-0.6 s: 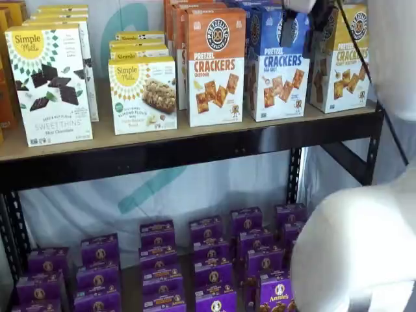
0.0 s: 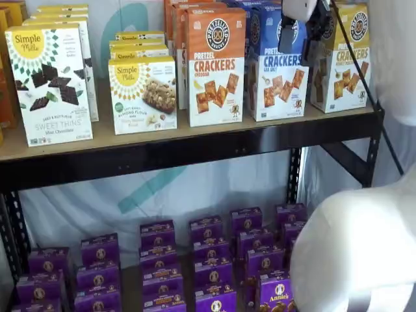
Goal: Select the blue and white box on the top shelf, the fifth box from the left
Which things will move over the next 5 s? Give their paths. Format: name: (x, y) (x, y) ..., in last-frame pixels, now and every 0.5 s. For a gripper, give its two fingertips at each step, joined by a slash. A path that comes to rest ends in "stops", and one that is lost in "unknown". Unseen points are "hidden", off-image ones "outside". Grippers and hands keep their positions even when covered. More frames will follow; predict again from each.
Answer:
black robot gripper: (284, 52)/(307, 65) (282, 33)/(296, 46) (281, 13)/(285, 27) (273, 5)/(278, 20) (267, 1)/(272, 16) (269, 2)/(274, 18) (270, 2)/(276, 21) (270, 6)/(277, 27) (273, 11)/(280, 32) (273, 16)/(280, 35) (274, 21)/(280, 37)

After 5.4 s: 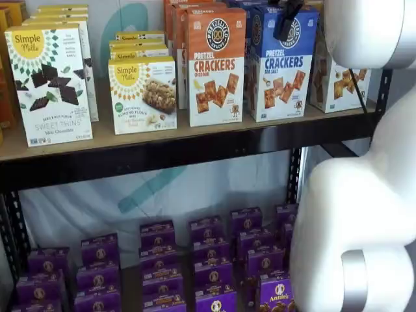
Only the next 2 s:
blue and white pretzel crackers box: (281, 64) (282, 63) (284, 63) (289, 66) (299, 73)
black robot gripper: (275, 25)/(281, 40) (275, 24)/(282, 39) (277, 23)/(284, 39) (280, 24)/(289, 41) (289, 30)/(299, 47)

